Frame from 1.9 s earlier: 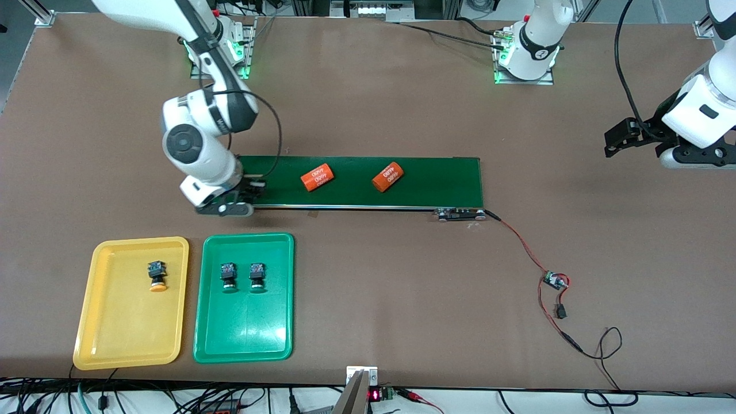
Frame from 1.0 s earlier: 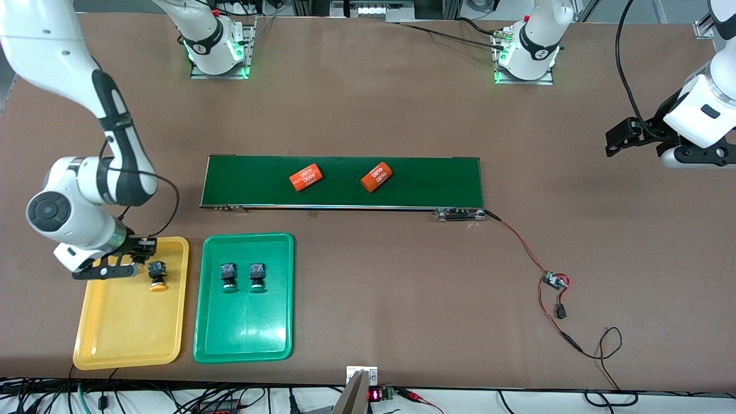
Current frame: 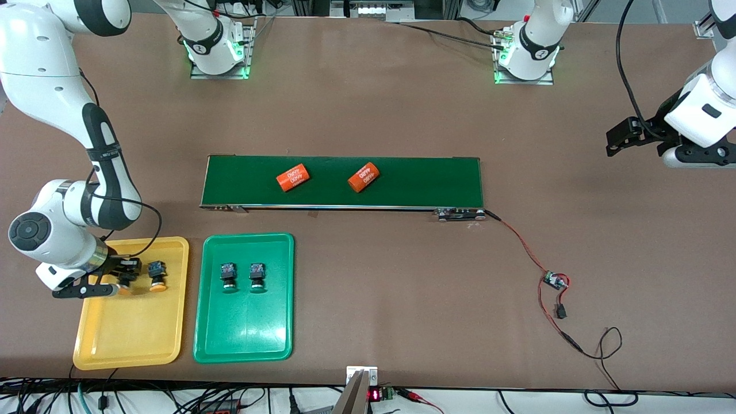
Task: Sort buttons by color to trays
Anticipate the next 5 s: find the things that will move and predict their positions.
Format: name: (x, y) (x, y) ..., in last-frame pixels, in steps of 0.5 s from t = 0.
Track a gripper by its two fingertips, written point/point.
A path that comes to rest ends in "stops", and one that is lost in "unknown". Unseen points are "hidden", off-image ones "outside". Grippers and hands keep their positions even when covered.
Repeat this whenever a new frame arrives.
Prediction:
orange cylinder: (292, 177) (285, 177) (279, 177) (272, 177) (265, 177) (258, 177) (252, 177) (244, 177) (238, 177) (231, 177) (225, 177)
orange cylinder: (363, 177) (357, 177) (350, 177) (344, 177) (337, 177) (330, 177) (324, 177) (317, 177) (310, 177) (304, 177) (297, 177)
robot's right gripper: (117, 273)/(136, 272) (107, 263)/(143, 261) (77, 237)/(119, 234) (35, 202)/(82, 202) (41, 175)/(89, 174) (45, 159)/(92, 159) (48, 154)/(94, 154) (52, 149)/(98, 148) stops

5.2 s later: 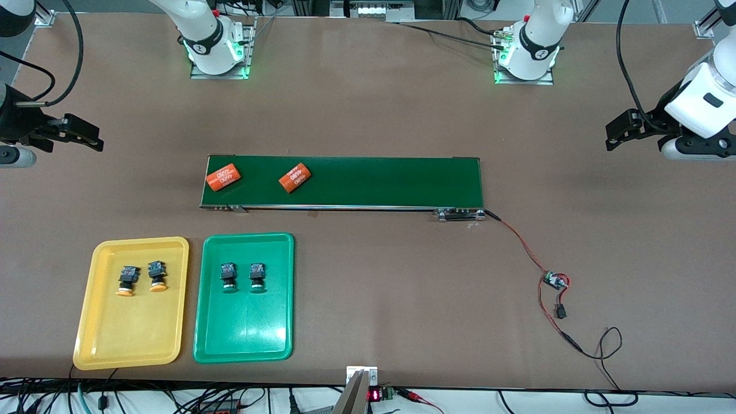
orange cylinder: (222, 177) (215, 177) (210, 177) (198, 179) (184, 182) (164, 193) (157, 202) stops
orange cylinder: (294, 177) (288, 177) (281, 177) (275, 177) (268, 177) (262, 178) (256, 178) (248, 178) (242, 178) (236, 178) (229, 178)

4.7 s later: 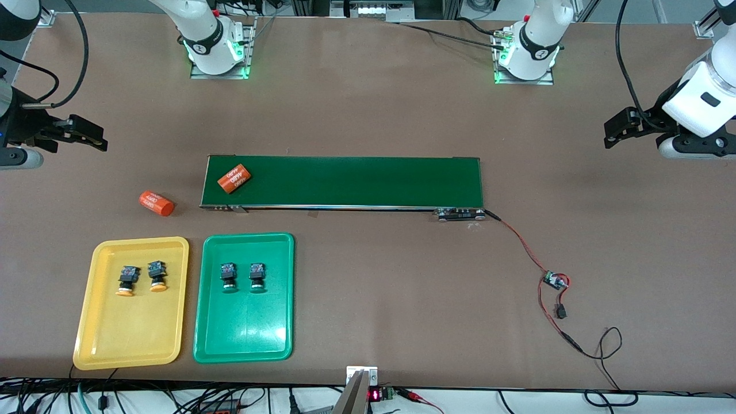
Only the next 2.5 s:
orange cylinder: (233, 178) (228, 178) (221, 178) (213, 178) (204, 178) (196, 178)

